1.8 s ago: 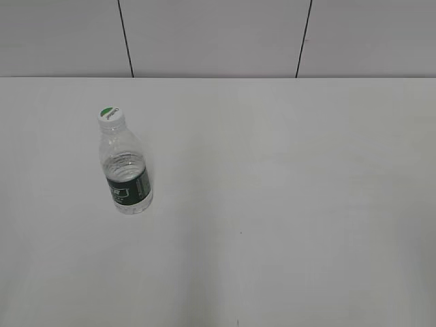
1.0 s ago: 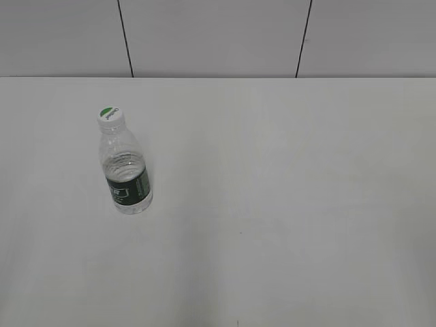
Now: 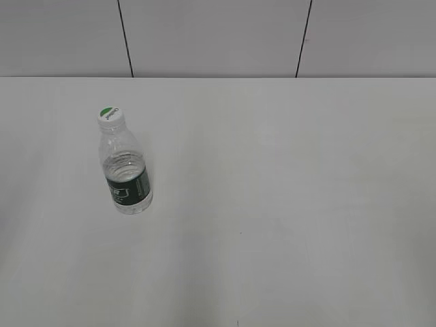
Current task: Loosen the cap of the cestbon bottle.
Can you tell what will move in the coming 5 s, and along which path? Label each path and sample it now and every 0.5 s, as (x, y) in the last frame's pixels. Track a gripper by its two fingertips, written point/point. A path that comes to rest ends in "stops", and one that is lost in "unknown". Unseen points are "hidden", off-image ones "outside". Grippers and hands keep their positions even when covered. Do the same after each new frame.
clear water bottle with green label: (126, 166) (126, 166) (126, 166) (126, 166) (126, 166) (129, 164) (132, 163) (133, 163) (137, 169) (141, 177) (142, 183)
white and green bottle cap: (111, 117) (111, 117) (111, 117) (111, 117) (111, 117) (115, 116) (119, 115) (119, 116) (124, 122) (128, 130) (130, 136)
robot's left gripper: outside outside outside (30, 137)/(64, 151) (93, 170)/(114, 191) (121, 158)/(137, 182) (142, 157)/(158, 181) (142, 164)/(155, 184) (149, 174)/(158, 192) (154, 177)/(161, 197) (156, 184)/(162, 205)

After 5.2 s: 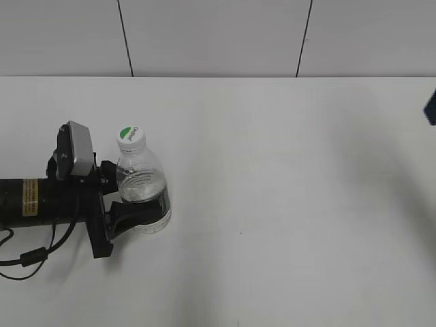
white and green bottle cap: (131, 137) (131, 137) (132, 139) (133, 140) (132, 139) (130, 134) (128, 129) (126, 122) (130, 109) (147, 95) (257, 88)
robot's right gripper: (434, 119)/outside (240, 99)/(266, 88) (113, 116)/(142, 102) (117, 143)/(144, 127) (122, 150)/(148, 134) (127, 150)/(144, 134) (143, 146)/(130, 127) (138, 127)/(124, 107) (123, 113)/(137, 96) (132, 101)/(156, 94) (246, 88)/(266, 83)

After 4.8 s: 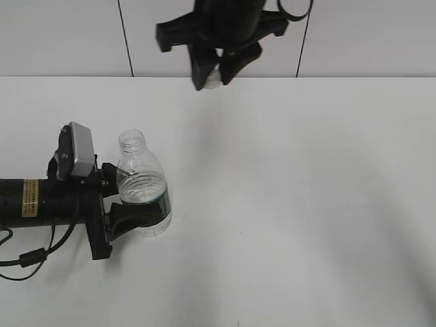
white and green bottle cap: (210, 78) (351, 108) (383, 144) (362, 186) (355, 194) stops
robot's left gripper: (157, 190)/(162, 211) (157, 190)/(162, 211) (156, 188)/(162, 208) (153, 181)/(161, 200) (154, 182)/(161, 201) (138, 184)/(147, 214) (82, 157)/(98, 183) outside/(2, 97) outside outside outside
robot's right gripper: (200, 85)/(220, 80) (343, 117)/(365, 113) (372, 149)/(392, 147) (352, 192)/(371, 191) (341, 198)/(377, 195) (343, 187)/(379, 184) (350, 144)/(388, 140) (356, 92)/(394, 84) (404, 99)/outside outside outside

